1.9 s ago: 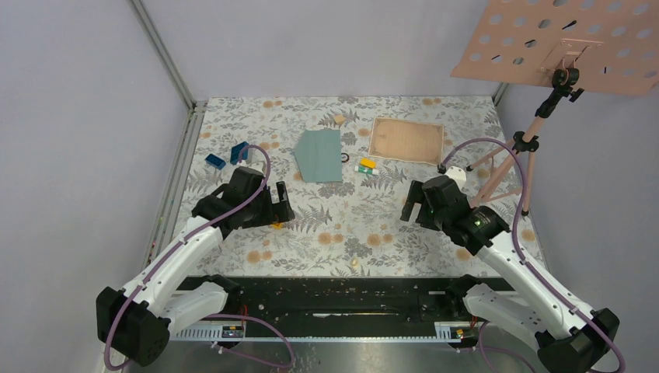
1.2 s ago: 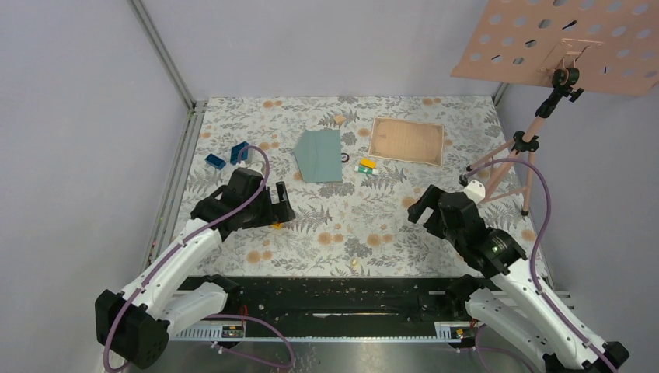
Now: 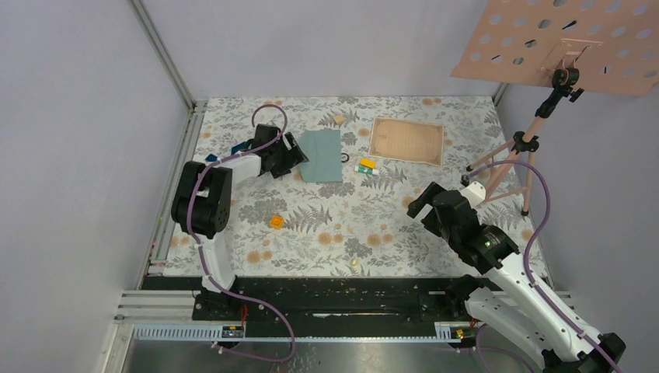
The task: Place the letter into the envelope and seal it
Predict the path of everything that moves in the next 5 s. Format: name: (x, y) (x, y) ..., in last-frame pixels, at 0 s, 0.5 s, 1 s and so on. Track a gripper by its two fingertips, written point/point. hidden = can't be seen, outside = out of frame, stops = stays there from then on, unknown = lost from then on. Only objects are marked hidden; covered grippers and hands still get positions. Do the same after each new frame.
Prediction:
teal envelope: (319, 156) (321, 156) (297, 174) (302, 195) stops
robot's left gripper: (291, 170)/(307, 159) (306, 166)/(306, 165) (281, 180)/(281, 180) (279, 207)/(287, 205) (285, 204)/(301, 202) (295, 214)/(311, 213) (296, 209)/(313, 208) (298, 206)/(315, 206) stops
robot's right gripper: (411, 205)/(435, 220) (408, 198)/(432, 215) (412, 170)/(431, 192) (407, 156)/(420, 179) (408, 151)/(419, 175) (408, 144)/(416, 168) (413, 150)/(418, 175) (419, 147)/(422, 170) (417, 146)/(418, 161) (415, 155)/(415, 155) (411, 120)/(422, 129)

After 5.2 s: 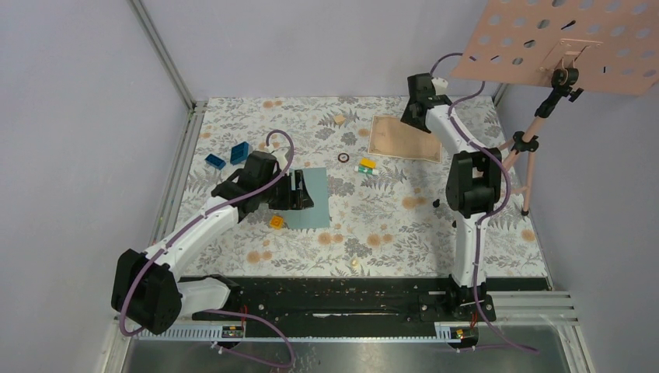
robot's left gripper: (295, 204)/(313, 204) (295, 203)/(312, 203) (295, 203)/(312, 203) (294, 204)/(312, 203) (292, 202)/(310, 202) (286, 209)/(304, 209) (286, 211)/(304, 210) stops
robot's right gripper: (411, 123)/(425, 128) (411, 142)/(426, 146) (413, 138)/(436, 148) (411, 144)/(427, 153) (408, 151)/(421, 158) (405, 171)/(419, 179) (398, 141)/(419, 154) (398, 159)/(419, 173) (400, 161)/(421, 175) (401, 128)/(411, 135) (400, 158)/(408, 163)

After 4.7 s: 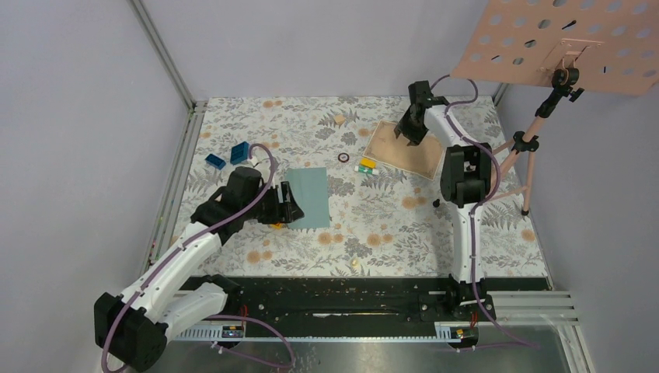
tan letter sheet: (404, 149) (404, 149) (404, 149) (404, 149) (401, 151) (394, 165) (391, 175) stops
green and white glue stick: (367, 170) (367, 170) (367, 170) (367, 170) (367, 171) (363, 182) (357, 201) (351, 218) (345, 233) (346, 235) (348, 230)
yellow rectangular block: (368, 163) (368, 163) (368, 163) (368, 163) (367, 164) (361, 175) (357, 183) stops
robot's left gripper: (285, 215)/(303, 214) (286, 215)/(304, 214) (285, 213)/(302, 213) (283, 214)/(301, 213) (284, 215)/(302, 214) (280, 211)/(298, 210) (283, 220)/(301, 219) (308, 237)/(325, 234) (331, 246)/(352, 237) (339, 240)/(355, 228) (347, 234)/(350, 231)
robot's right gripper: (398, 138)/(408, 144) (399, 162)/(407, 167) (405, 162)/(417, 170) (398, 127)/(414, 132) (396, 152)/(412, 155) (382, 167)/(398, 169) (382, 180)/(398, 182) (386, 184)/(405, 189) (388, 188)/(408, 194) (390, 192)/(410, 198) (390, 197)/(411, 203)

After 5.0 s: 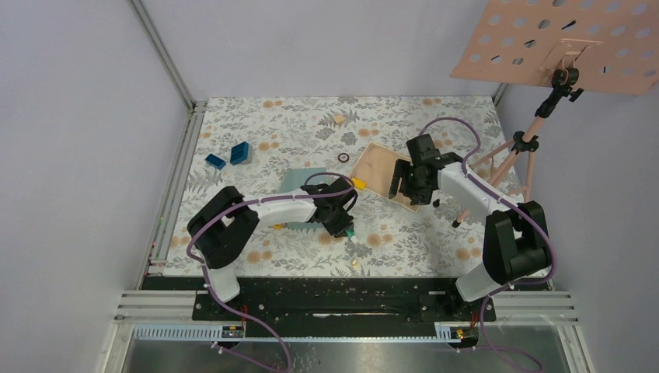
green and white glue stick: (348, 230) (320, 207) (291, 183) (269, 167) (263, 165) (268, 166) (272, 166) hidden hidden hidden (286, 165)
robot's left gripper: (347, 234)/(351, 231) (339, 217)/(343, 215) (293, 188)/(298, 189) (263, 167)/(267, 168) (257, 166)/(265, 167) (256, 160)/(267, 161) (334, 149)/(346, 147) (369, 181)/(379, 177) (349, 189)/(358, 186) (359, 174)/(369, 171) (364, 184)/(373, 181)
robot's right gripper: (390, 197)/(411, 203) (390, 195)/(410, 201) (391, 197)/(411, 203) (390, 193)/(410, 200) (390, 192)/(410, 199) (399, 187)/(426, 197) (395, 199)/(415, 211) (402, 191)/(418, 202) (405, 195)/(422, 206) stops

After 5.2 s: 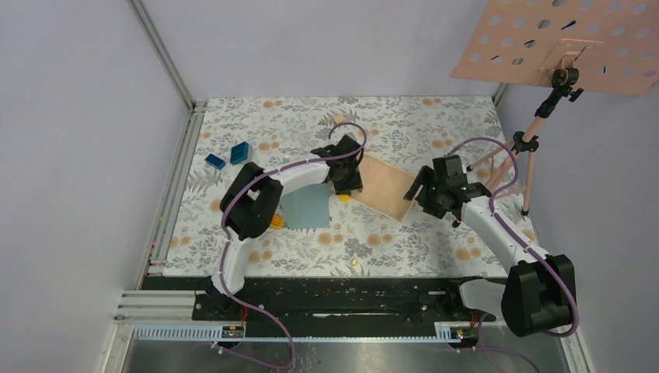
tan letter sheet: (383, 188) (380, 191) (381, 192) (377, 189) (374, 187) (372, 184) (375, 182) (392, 182) (393, 184) (374, 182) (389, 210)
robot's left gripper: (350, 192)/(360, 190) (357, 184)/(367, 182) (359, 197)/(368, 195) (350, 194)/(360, 192) (351, 194)/(360, 193) (352, 194)/(361, 193) (353, 197)/(363, 196) (347, 170)/(358, 168) (343, 193)/(361, 191) (334, 184)/(346, 182) (333, 192)/(347, 189)
robot's right gripper: (406, 197)/(424, 208) (405, 196)/(425, 207) (404, 163)/(425, 174) (401, 178)/(421, 191) (389, 172)/(406, 189) (388, 172)/(398, 189) (393, 179)/(393, 179) (408, 174)/(408, 174) (407, 176)/(407, 176) (398, 171)/(398, 171) (410, 195)/(410, 195)

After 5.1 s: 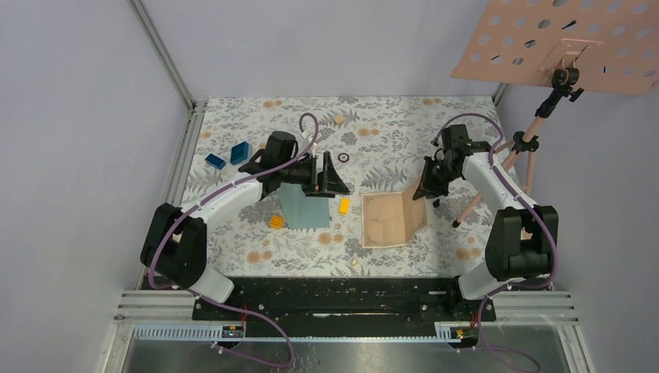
robot's left gripper: (336, 195)/(350, 192) (357, 217)/(373, 209) (362, 215)/(378, 207) (351, 203)/(368, 196) (354, 212)/(371, 204) (367, 213)/(383, 206) (377, 223)/(390, 217) (373, 226)/(386, 221) stops
robot's right gripper: (414, 198)/(414, 198) (411, 202)/(418, 204) (390, 197)/(399, 204) (378, 200)/(387, 209) (381, 189)/(393, 200) (404, 202)/(404, 202) (408, 215)/(408, 215) (400, 225)/(415, 233) (401, 213)/(421, 225) (403, 215)/(404, 215) (397, 217)/(406, 226)

